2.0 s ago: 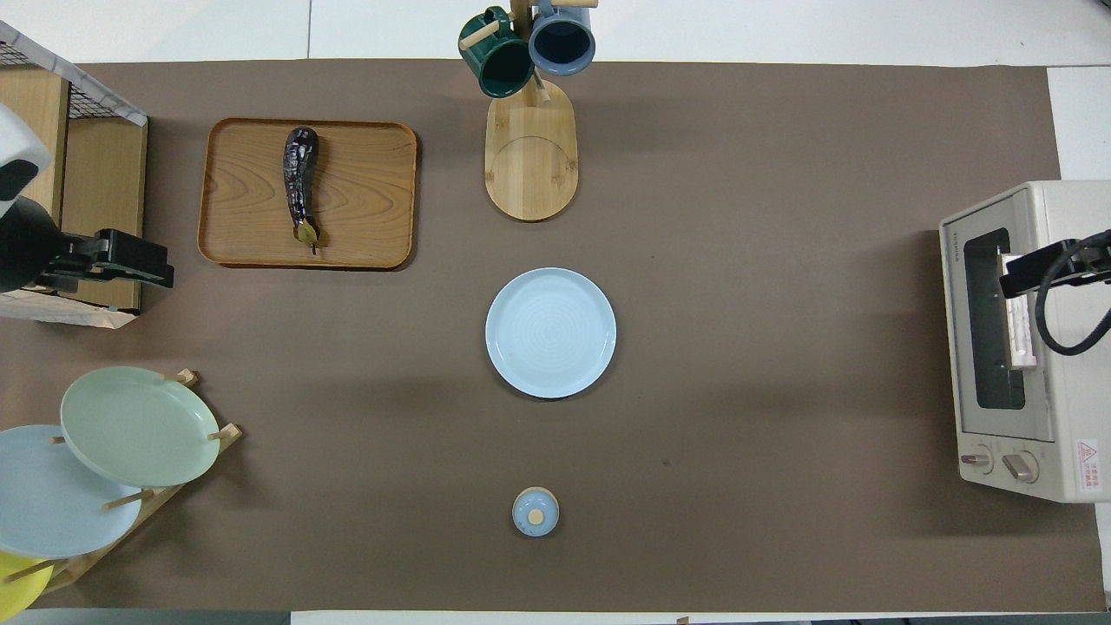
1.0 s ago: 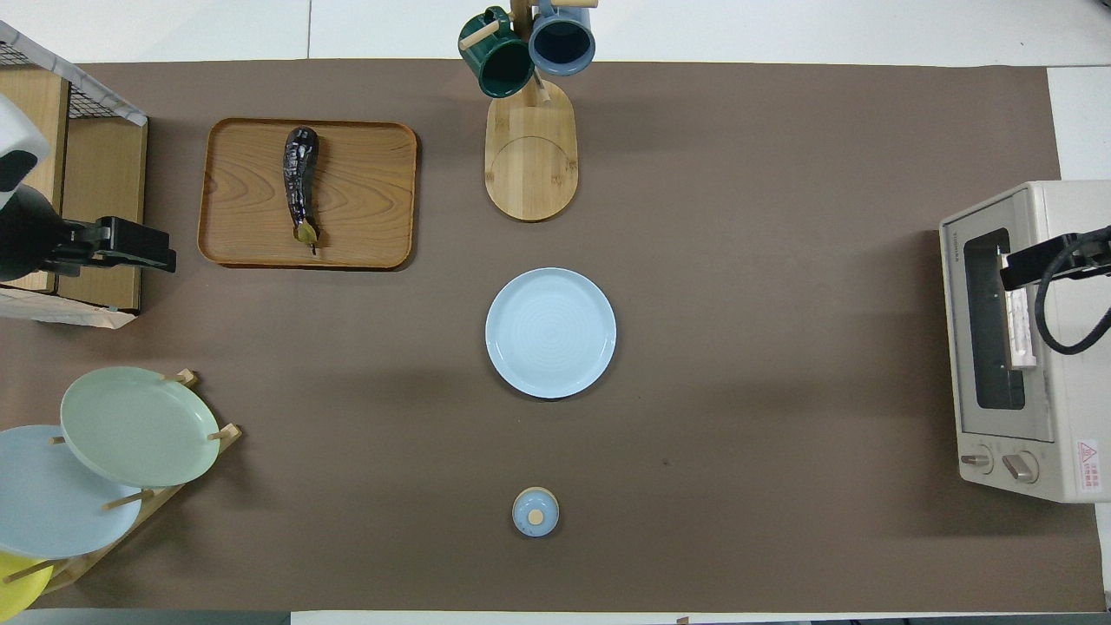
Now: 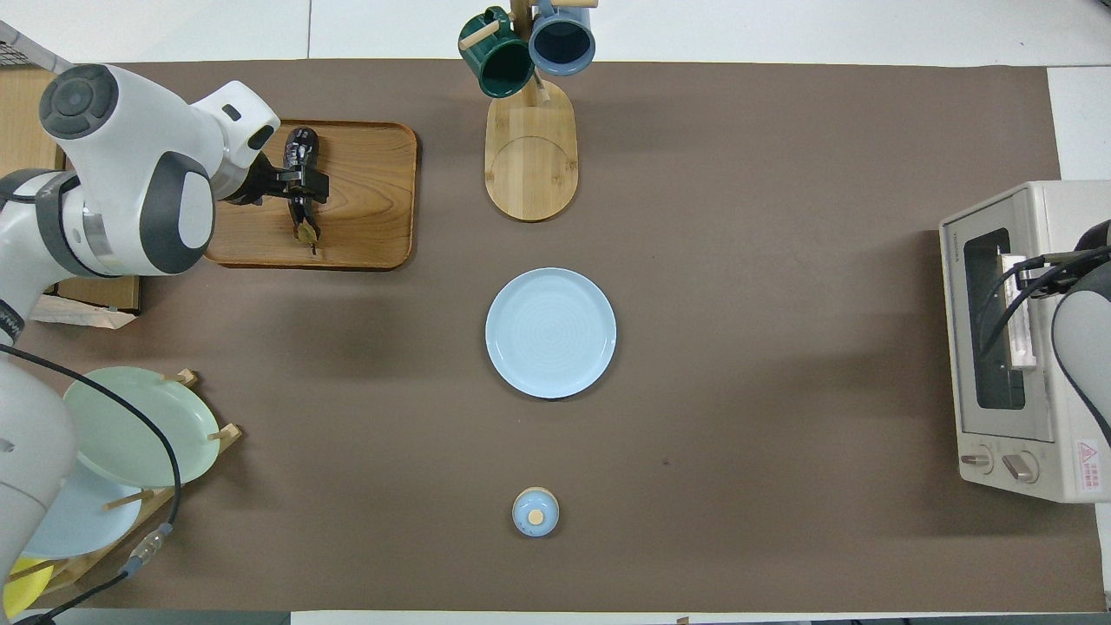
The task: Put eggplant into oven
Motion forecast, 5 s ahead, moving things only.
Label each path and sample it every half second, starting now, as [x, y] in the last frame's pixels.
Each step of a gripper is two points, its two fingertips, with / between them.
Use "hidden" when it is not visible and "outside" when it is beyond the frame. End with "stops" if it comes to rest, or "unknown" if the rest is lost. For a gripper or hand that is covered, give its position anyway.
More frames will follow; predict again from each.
dark purple eggplant: [302, 186] [302, 186] [302, 186] [304, 186] [301, 181] [421, 246] [503, 326] [545, 365] [541, 359] [534, 356] [526, 352]
toaster oven door with glass window: [996, 316] [996, 316] [995, 316] [960, 318] [929, 321] [909, 325] stops
robot's left gripper: [319, 189]/[260, 192] [323, 175]/[268, 174] [325, 179]/[272, 175] [316, 184]/[283, 182] [303, 176]/[284, 177] [423, 239]/[401, 242] [555, 347]/[534, 351] [552, 348]/[532, 352] [552, 346]/[532, 349] [534, 306]/[472, 318] [391, 237]/[323, 247]
robot's right gripper: [1040, 289]/[1039, 289] [1033, 295]/[1033, 295] [1013, 305]/[1012, 305] [940, 307]/[940, 307] [881, 308]/[881, 308] [842, 305]/[841, 305] [820, 294]/[819, 294] [813, 286]/[802, 286] [837, 286]/[776, 284] [841, 284]/[776, 281] [761, 272]/[691, 274]

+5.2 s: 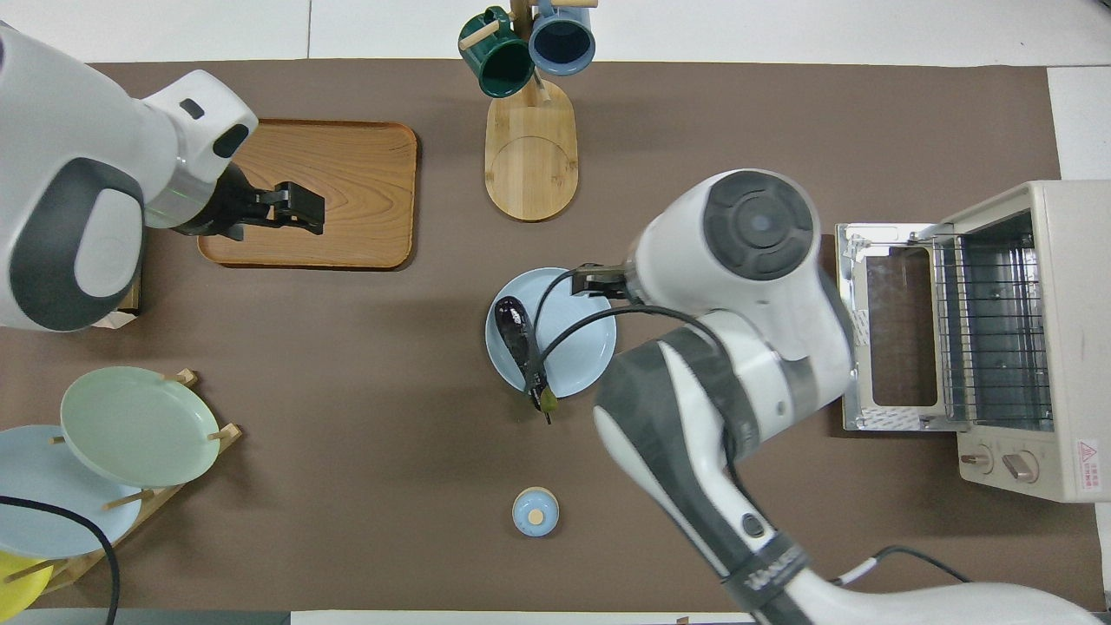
dark purple eggplant: [523, 351] hidden [523, 351] [530, 345] [573, 343] hidden hidden hidden hidden hidden hidden
light blue plate: [550, 332] [550, 332] [550, 332] [547, 333] [586, 335] [685, 326] [862, 319] [1019, 323] [1006, 318] hidden [1014, 330]
robot's left gripper: [313, 221]/[239, 228] [222, 247]/[135, 249] [224, 297]/[136, 298] [217, 298]/[127, 299] [216, 297]/[126, 298] [201, 289]/[110, 292] [186, 288]/[96, 291] [190, 289]/[99, 290] [186, 289]/[95, 291] stops
robot's right gripper: [657, 293]/[585, 291] [518, 324]/[454, 321] [501, 337]/[445, 339] [494, 337]/[469, 339] [515, 335]/[514, 335] [693, 322]/[691, 322] [904, 349]/[902, 350] [961, 344]/[959, 344] [947, 334]/[945, 334] [921, 317]/[891, 323] [851, 320]/[850, 320]

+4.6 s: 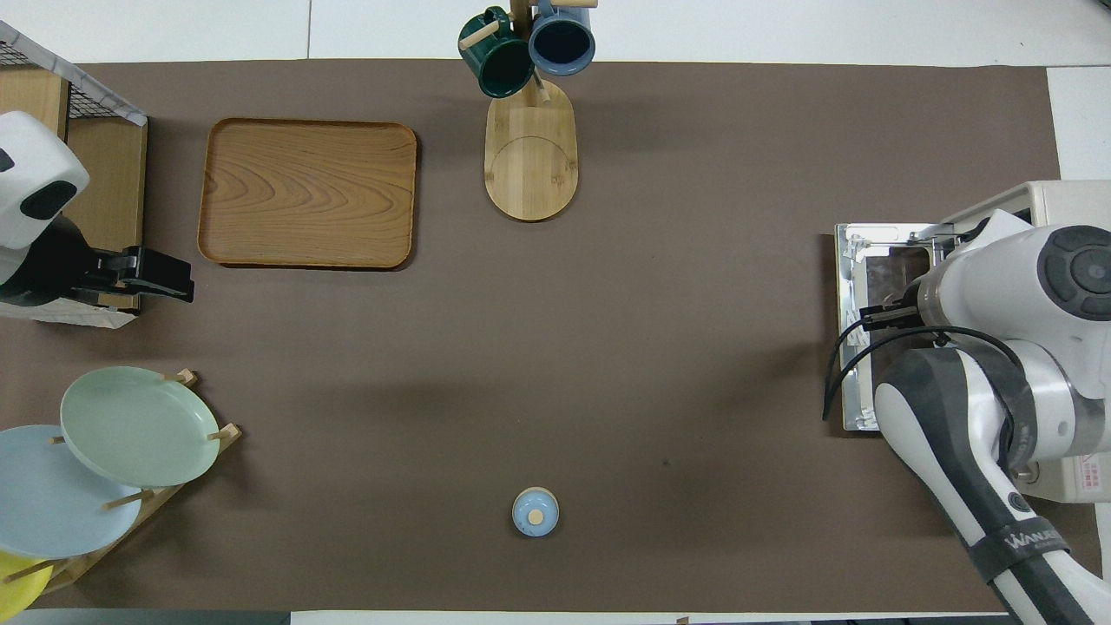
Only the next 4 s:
toaster oven door with glass window: [901, 326] [901, 326] [901, 326] [904, 325] [930, 321] [981, 317] [996, 316] stops
robot's right gripper: [895, 315]/[881, 317] [843, 319]/[843, 319] [833, 320]/[832, 320] [833, 321]/[832, 322] [886, 310]/[886, 310] [1032, 301]/[1031, 301] [1092, 267]/[1031, 281] [1100, 262]/[1006, 282] [1079, 271]/[986, 289]

